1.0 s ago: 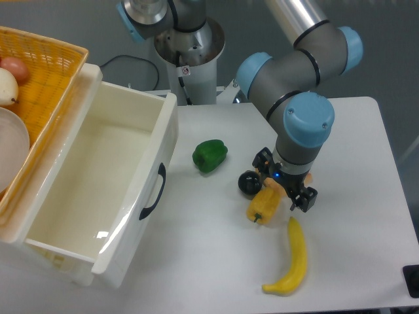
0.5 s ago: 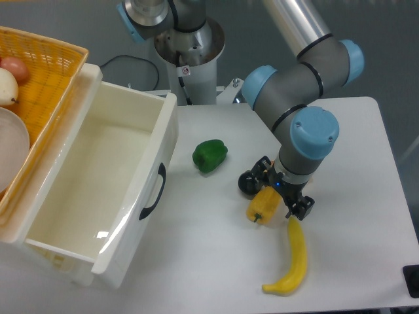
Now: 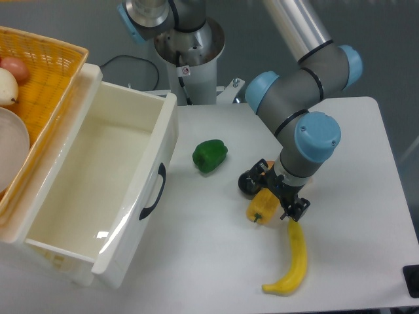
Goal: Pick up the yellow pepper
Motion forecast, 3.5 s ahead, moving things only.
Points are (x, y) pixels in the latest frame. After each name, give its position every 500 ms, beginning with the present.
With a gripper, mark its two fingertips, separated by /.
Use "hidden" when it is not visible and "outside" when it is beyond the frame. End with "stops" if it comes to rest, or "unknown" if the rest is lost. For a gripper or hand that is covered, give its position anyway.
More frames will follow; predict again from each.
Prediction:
yellow bell pepper: (264, 205) (264, 205) (263, 205) (263, 206) (260, 207) (258, 209) (260, 208) (257, 193)
gripper: (283, 215)/(257, 189) (282, 217)/(257, 191) (279, 215)/(253, 191) (276, 215)/(251, 192) (273, 213)/(248, 190) (265, 211)/(256, 203) (268, 216)/(264, 213) (266, 198)/(262, 194)

